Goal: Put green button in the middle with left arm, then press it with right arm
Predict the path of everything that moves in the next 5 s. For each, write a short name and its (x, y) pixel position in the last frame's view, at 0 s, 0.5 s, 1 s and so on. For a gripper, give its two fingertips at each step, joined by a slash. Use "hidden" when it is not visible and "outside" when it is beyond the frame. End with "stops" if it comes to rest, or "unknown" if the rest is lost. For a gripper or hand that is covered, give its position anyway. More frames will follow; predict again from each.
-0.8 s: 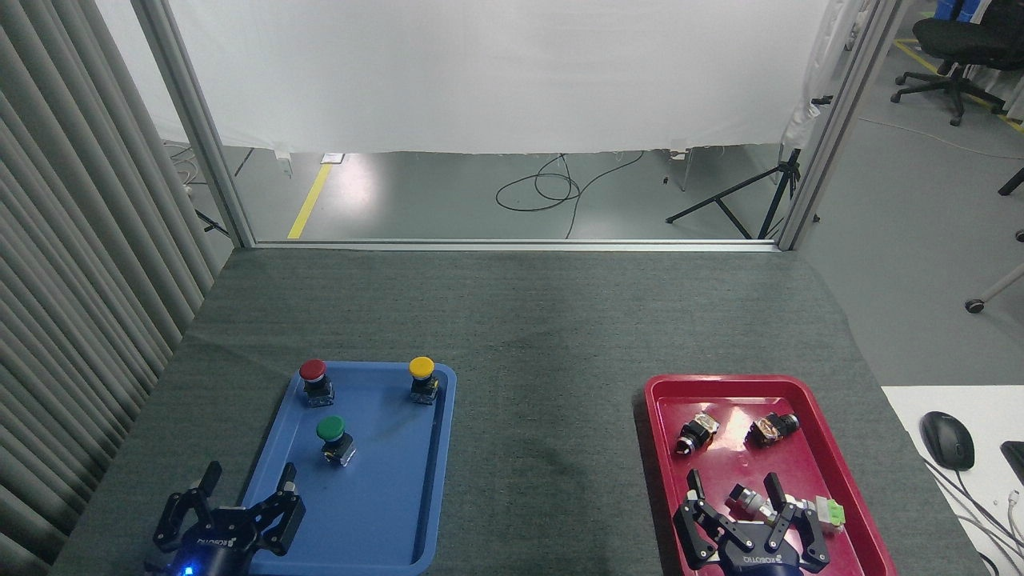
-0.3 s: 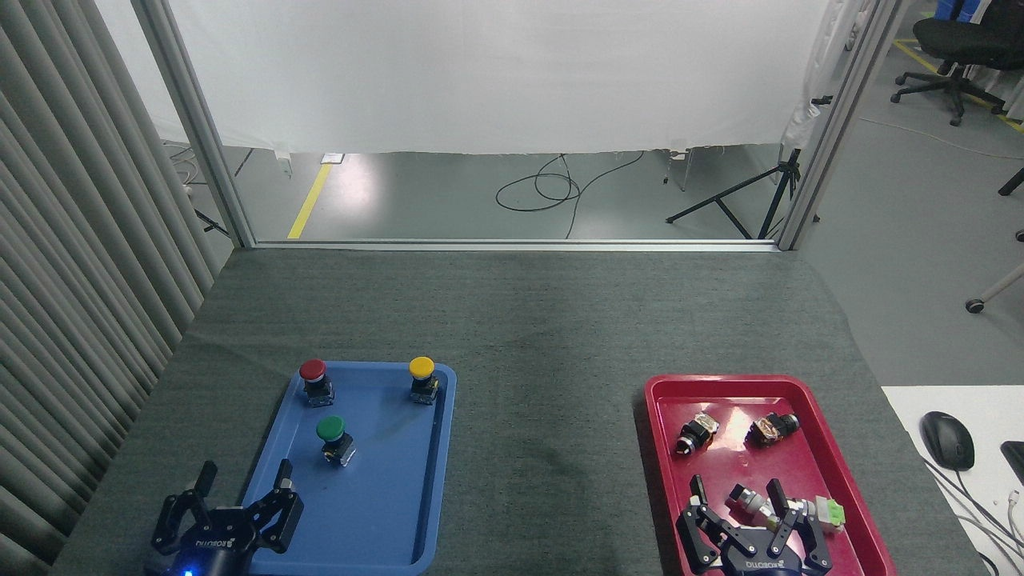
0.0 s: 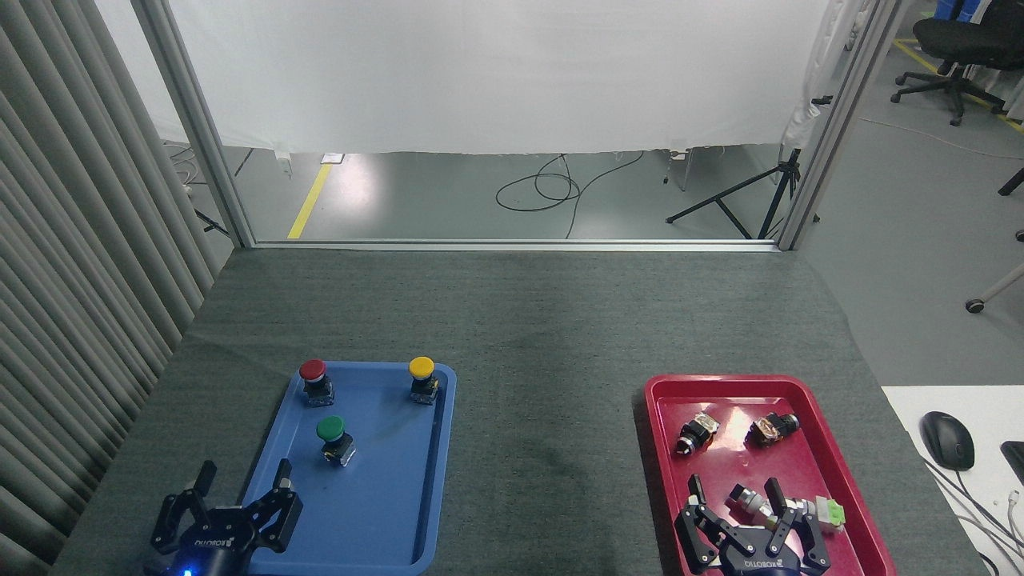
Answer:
green push button: (334, 442) (334, 442) (334, 442) (334, 442) (334, 442) (334, 442) (334, 442) (354, 434) (480, 440) (558, 459) (556, 464)
robot's left gripper: (211, 457)/(280, 454) (214, 457)/(282, 455) (216, 463)/(284, 460) (217, 463)/(284, 460) (257, 462)/(317, 465) (303, 441)/(352, 449) (315, 430)/(345, 436) (347, 437)/(350, 438) (512, 419)/(513, 420) (547, 446)/(579, 472) (497, 425)/(547, 461)
robot's right gripper: (766, 479)/(694, 477) (761, 472)/(690, 471) (760, 473)/(688, 473) (759, 473)/(688, 472) (759, 474)/(688, 474) (760, 476)/(689, 475) (762, 477)/(691, 476) (762, 477)/(691, 477) (762, 477)/(691, 476) (759, 477)/(689, 476) (722, 467)/(691, 468)

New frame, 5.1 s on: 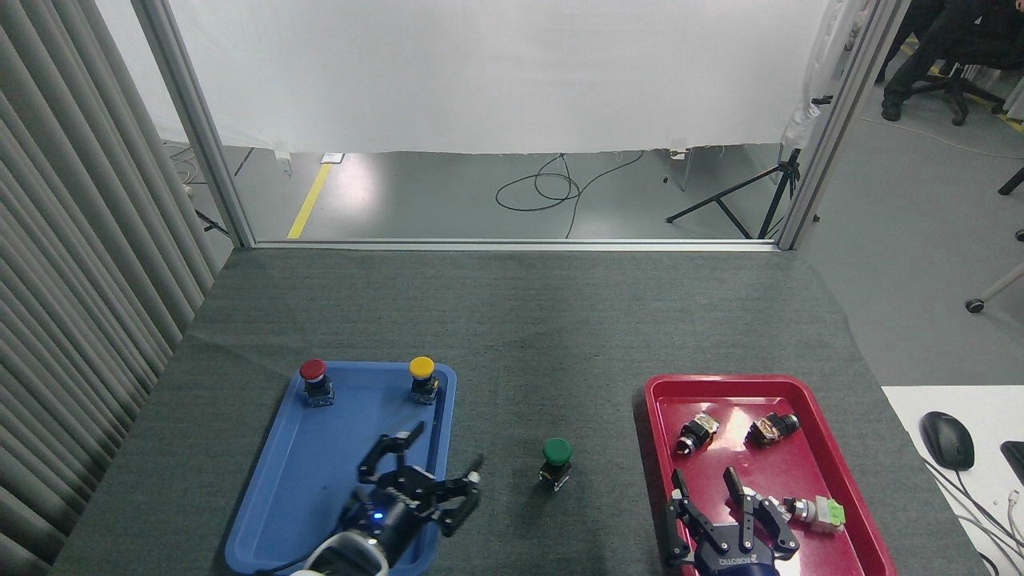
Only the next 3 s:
robot's left gripper: (429, 419)/(483, 449) (214, 462)/(284, 470) (195, 444)/(266, 448) (179, 433)/(252, 436) stops
robot's right gripper: (704, 465)/(694, 466) (612, 432)/(612, 432) (552, 439)/(552, 439) (548, 444)/(546, 444) (601, 413)/(544, 422) (692, 449)/(625, 453) (733, 481)/(661, 482)

